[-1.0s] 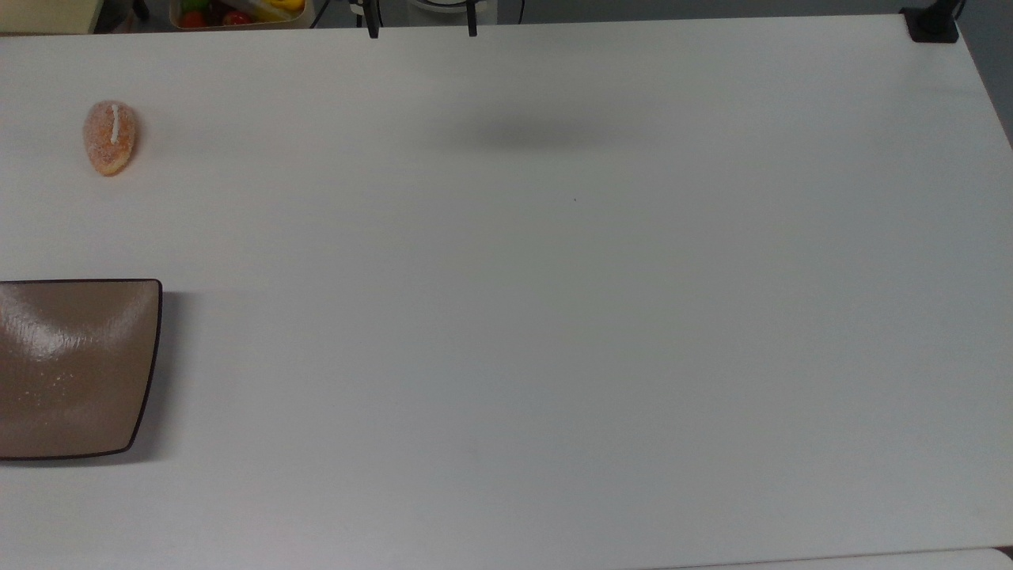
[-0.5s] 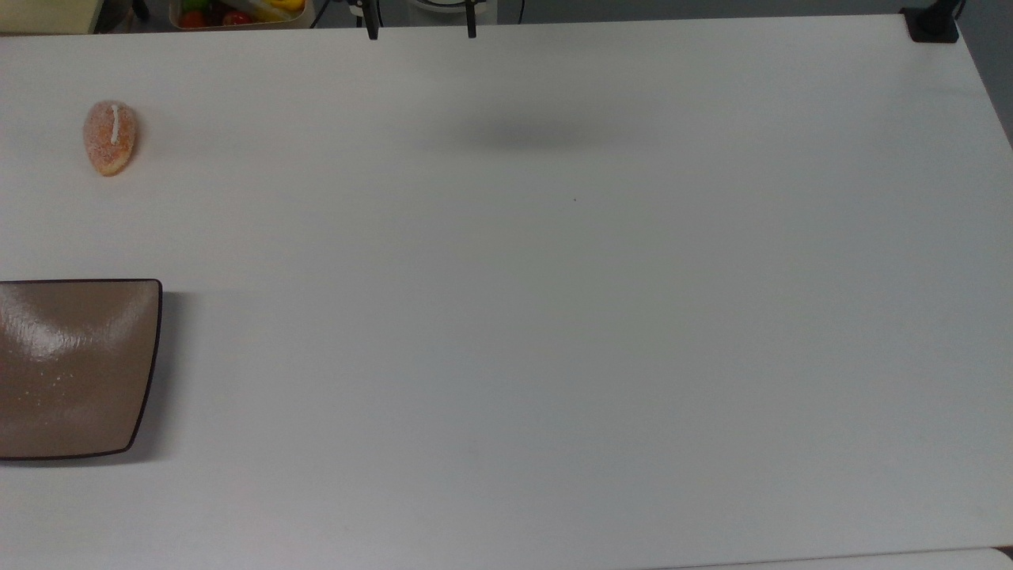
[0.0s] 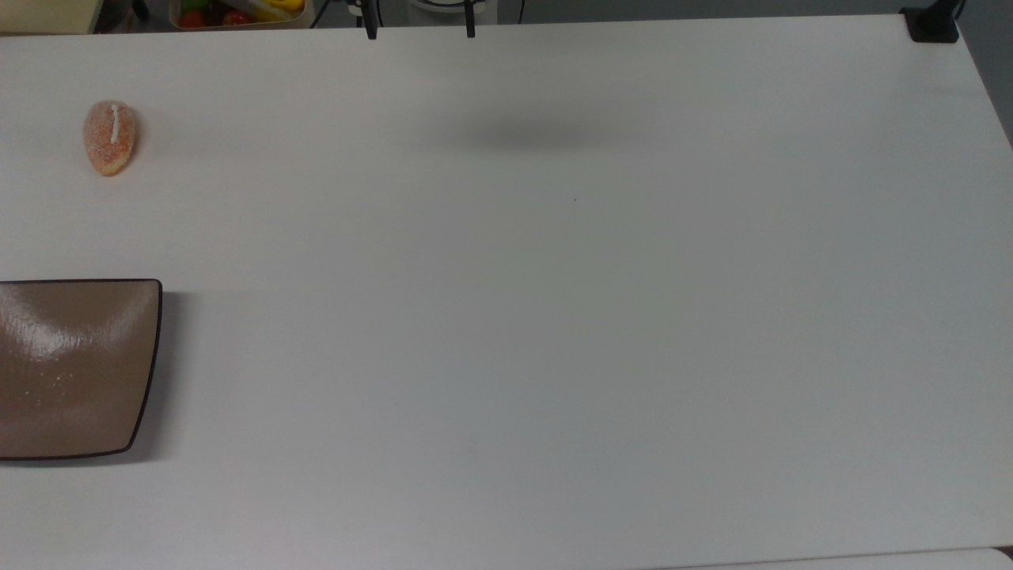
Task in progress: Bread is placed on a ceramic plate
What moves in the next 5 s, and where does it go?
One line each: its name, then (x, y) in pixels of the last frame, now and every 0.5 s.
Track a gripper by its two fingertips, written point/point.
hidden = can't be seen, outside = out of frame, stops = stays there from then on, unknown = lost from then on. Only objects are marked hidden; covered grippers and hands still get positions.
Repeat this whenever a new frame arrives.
gripper: (375, 33)/(464, 31) (360, 32)/(445, 13) (280, 17)/(369, 6) (125, 1)/(212, 8) (61, 41)/(141, 49) (68, 88)/(141, 92) (67, 113)/(138, 119) (71, 117)/(140, 123) (80, 131)/(148, 137) (104, 138)/(133, 140) (118, 131)/(133, 132)

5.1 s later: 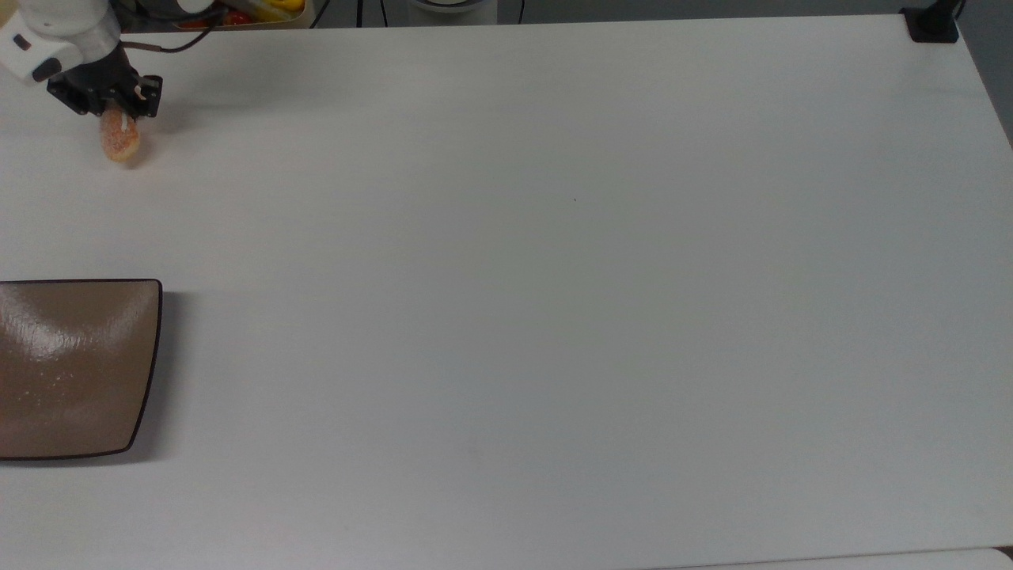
sugared oval bread roll: (120, 125) (127, 123) (107, 158) (79, 236) (61, 318) (64, 352) (73, 375) stops
gripper: (119, 126)/(134, 127) (134, 122)/(149, 121) (125, 144)/(140, 143) (74, 248)/(91, 248) (59, 333)/(76, 334) (46, 356)/(84, 359) (14, 346)/(103, 355) outside/(89, 334) (46, 172)/(142, 172) (200, 5)/outside outside

